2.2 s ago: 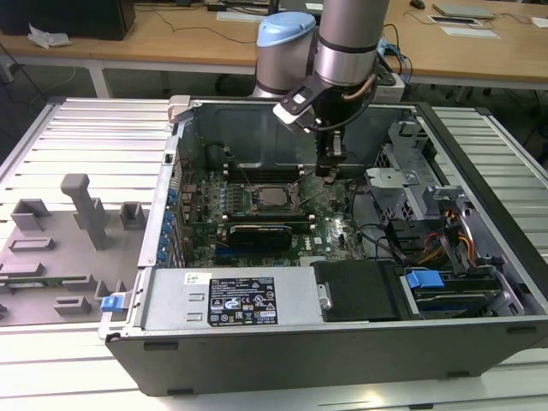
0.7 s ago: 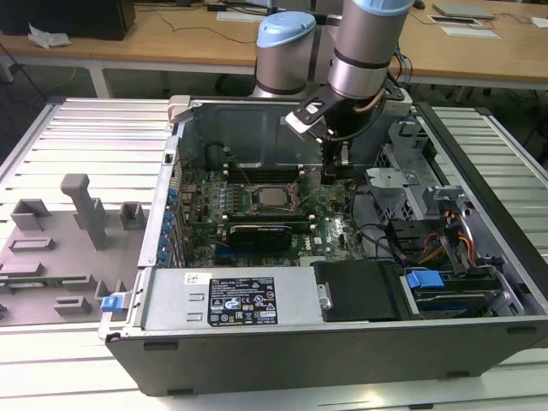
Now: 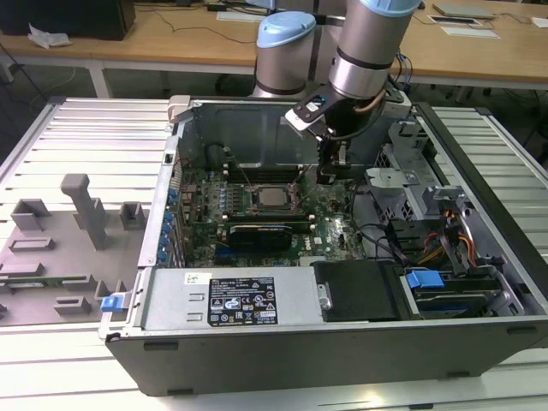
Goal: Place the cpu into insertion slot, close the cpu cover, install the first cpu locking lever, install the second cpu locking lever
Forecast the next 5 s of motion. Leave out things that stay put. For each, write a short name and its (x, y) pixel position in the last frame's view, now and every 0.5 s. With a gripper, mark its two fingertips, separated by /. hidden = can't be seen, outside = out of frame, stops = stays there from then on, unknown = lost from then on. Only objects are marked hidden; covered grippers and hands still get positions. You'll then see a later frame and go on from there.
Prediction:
metal cpu cover: (306, 185) (300, 184) (294, 185) (288, 188) (283, 191) (277, 195) stops
gripper: (321, 182)/(321, 182) (314, 182)/(314, 182) (307, 182)/(307, 182) (301, 182)/(301, 182) (296, 182)/(296, 182) (290, 183)/(290, 183) (282, 184)/(282, 184) (278, 187)/(278, 187) (274, 192)/(274, 192) stops

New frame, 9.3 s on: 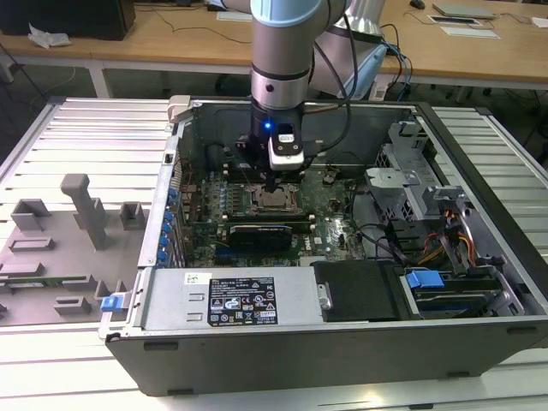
gripper: (272, 190)/(272, 190) (272, 191)/(271, 191) (271, 191)/(271, 191) (271, 192)/(271, 192) (271, 193)/(271, 193) (271, 194)/(270, 194) (268, 195)/(268, 195) (266, 196)/(266, 196) (262, 197)/(261, 197) stops

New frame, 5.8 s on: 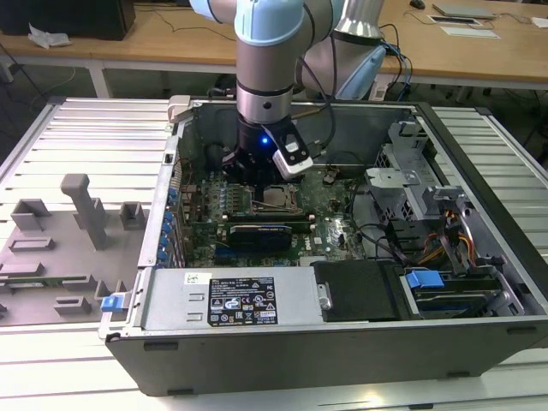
gripper: (260, 199)/(259, 199) (260, 196)/(259, 196) (260, 192)/(260, 192) (266, 192)/(266, 192) (268, 192)/(268, 192) (270, 193)/(269, 193) (276, 192)/(276, 192) stops

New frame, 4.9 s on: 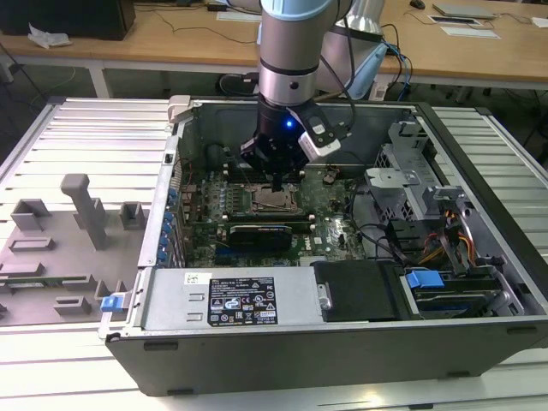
gripper: (276, 189)/(276, 189) (277, 186)/(276, 186) (275, 186)/(274, 186) (270, 186)/(270, 186) (265, 186)/(265, 186) (261, 186)/(260, 186) (256, 186)/(256, 186) (249, 186)/(248, 186) (244, 186)/(244, 186) (241, 183)/(240, 183) (238, 179)/(237, 179)

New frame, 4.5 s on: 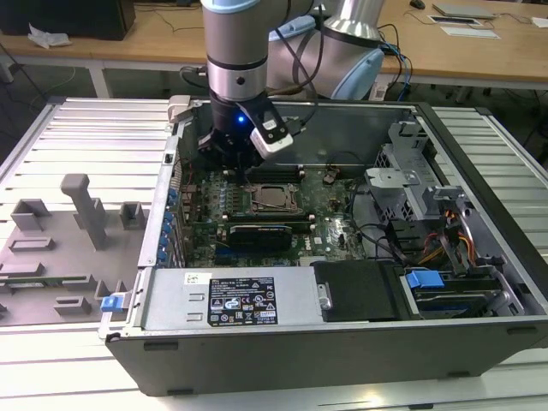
cpu locking lever: (245, 176) (249, 175) (253, 175) (258, 174) (262, 174) stops
gripper: (241, 183)/(240, 183) (238, 179)/(237, 179) (236, 175)/(235, 175) (235, 172)/(234, 172) (235, 170)/(235, 170) (237, 170)/(236, 170) (243, 170)/(243, 170) (254, 170)/(254, 171) (265, 171)/(265, 171) (270, 171)/(270, 171) (276, 171)/(276, 171)

